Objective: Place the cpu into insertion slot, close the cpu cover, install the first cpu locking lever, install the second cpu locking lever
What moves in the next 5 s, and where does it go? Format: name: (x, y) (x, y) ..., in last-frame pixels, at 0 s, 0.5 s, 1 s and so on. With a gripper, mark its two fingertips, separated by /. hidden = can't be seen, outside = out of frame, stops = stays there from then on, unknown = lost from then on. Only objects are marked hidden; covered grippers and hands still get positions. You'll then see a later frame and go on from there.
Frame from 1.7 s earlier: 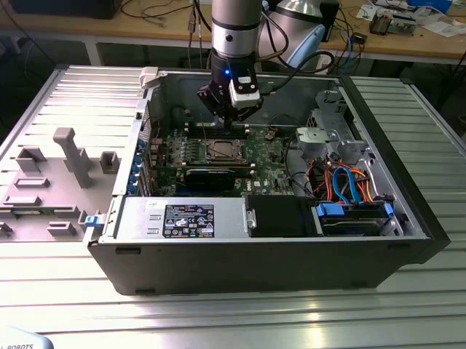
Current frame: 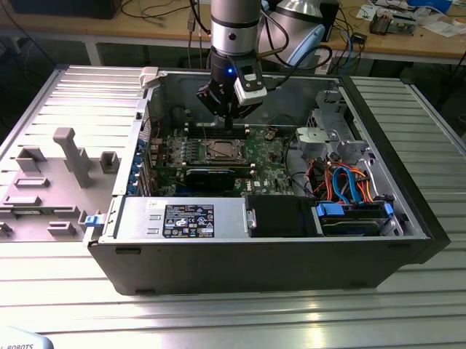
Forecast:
gripper: (228, 130)/(228, 130) (228, 131)/(228, 131) (226, 130)/(226, 130) (221, 130)/(221, 130) (219, 130)/(219, 130) (219, 130)/(219, 130) (219, 130)/(218, 130) (213, 130)/(213, 130) (203, 130)/(203, 130) (198, 130)/(198, 130) (197, 130)/(197, 130)

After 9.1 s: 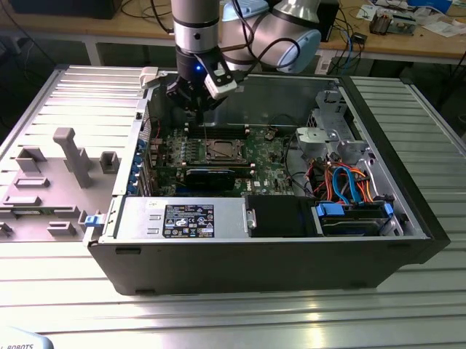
metal cpu locking lever: (205, 127) (206, 127) (216, 131) (220, 132) stops

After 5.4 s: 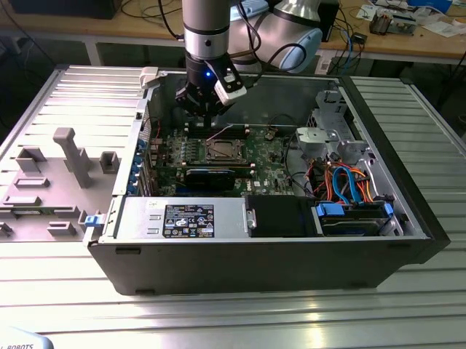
gripper: (207, 128)/(207, 128) (208, 128)/(207, 128) (210, 130)/(210, 130) (214, 130)/(214, 130) (217, 130)/(216, 130) (219, 130)/(219, 130) (221, 131)/(221, 131) (223, 131)/(223, 131) (227, 131)/(227, 131) (228, 133)/(228, 133) (229, 135)/(229, 135)

